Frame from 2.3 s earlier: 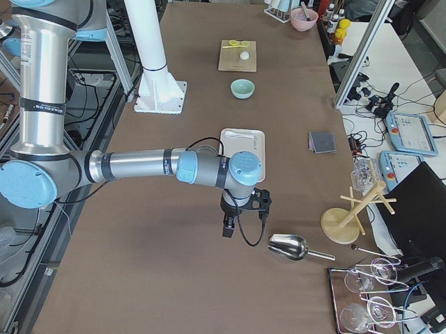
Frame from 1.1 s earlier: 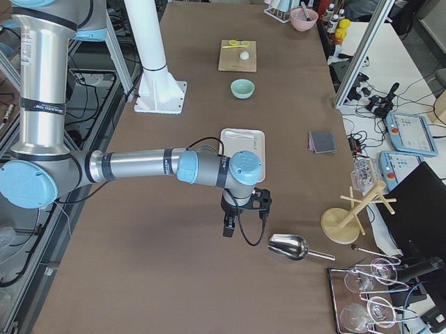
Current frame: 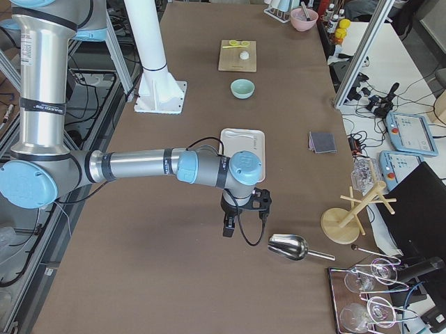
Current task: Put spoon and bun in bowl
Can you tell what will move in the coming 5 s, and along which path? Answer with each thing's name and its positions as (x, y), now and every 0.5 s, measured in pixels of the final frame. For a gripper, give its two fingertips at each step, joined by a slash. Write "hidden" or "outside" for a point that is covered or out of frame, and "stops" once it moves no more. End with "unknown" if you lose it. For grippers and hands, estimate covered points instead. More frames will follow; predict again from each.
robot's left gripper: outside outside outside outside outside outside/(253, 0) (258, 7)/(256, 11) (260, 14)/(258, 19) (261, 21)/(259, 26) stops
robot's right gripper: (229, 208)/(226, 232) (229, 208)/(226, 232) (229, 208)/(226, 232) (232, 206)/(230, 229) (249, 193)/(252, 215) (259, 169)/(265, 189) (262, 148)/(266, 166) (258, 132)/(258, 147) (250, 129)/(250, 142) (245, 131)/(246, 143) (243, 132)/(243, 142)

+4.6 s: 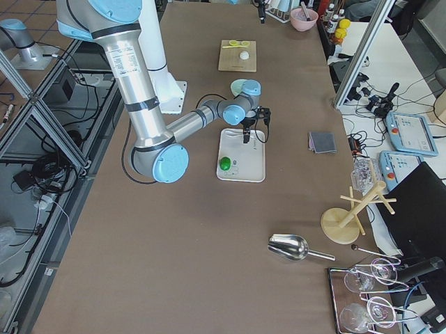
white spoon: (239, 136) (239, 136) (239, 136) (243, 125) (248, 110) (253, 95) (254, 86) (253, 83) (251, 81) stops
robot's left gripper: (261, 21)/(260, 26) (262, 21)/(260, 26) (262, 21)/(260, 26) (262, 22)/(260, 27) (258, 31)/(256, 36) (250, 43)/(248, 48) (245, 50)/(243, 55) (244, 53)/(242, 57) (245, 56)/(244, 57) (244, 50)/(244, 51) (247, 47)/(247, 47)
robot's right gripper: (245, 131)/(245, 143) (243, 132)/(243, 142) (243, 134)/(243, 139) (247, 129)/(247, 131) (254, 113)/(254, 116) (259, 96)/(259, 98) (260, 86)/(260, 88) (256, 82)/(256, 84) stops

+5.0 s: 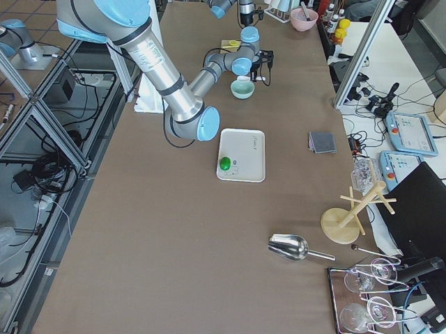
white spoon: (249, 79) (248, 86) hidden hidden hidden hidden (248, 88) stops
white bun: hidden hidden hidden (250, 58) (246, 69) (241, 81) (238, 89) stops
robot's left gripper: (247, 47)/(247, 47) (248, 47)/(248, 47) (253, 49)/(253, 50) (253, 63)/(253, 63) (245, 79)/(245, 80) (241, 78)/(242, 81) (250, 46)/(249, 54) (264, 12)/(265, 21) outside/(268, 4) outside outside
robot's right gripper: (256, 80)/(255, 82) (255, 77)/(254, 85) (257, 74)/(256, 88) (266, 97)/(267, 112) (273, 120)/(277, 136) (277, 127)/(281, 144) (280, 143)/(283, 163) (275, 164)/(279, 186) (268, 192)/(272, 214) (260, 191)/(263, 212) (255, 189)/(256, 211)

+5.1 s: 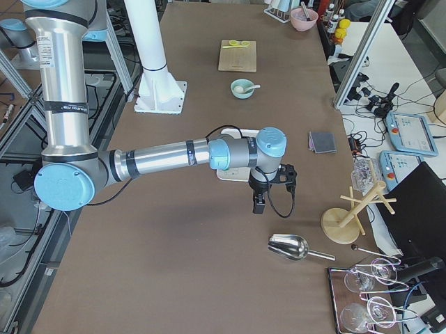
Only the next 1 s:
robot's right gripper: (255, 190)/(256, 211) (246, 206)/(245, 229) (244, 212)/(241, 235)

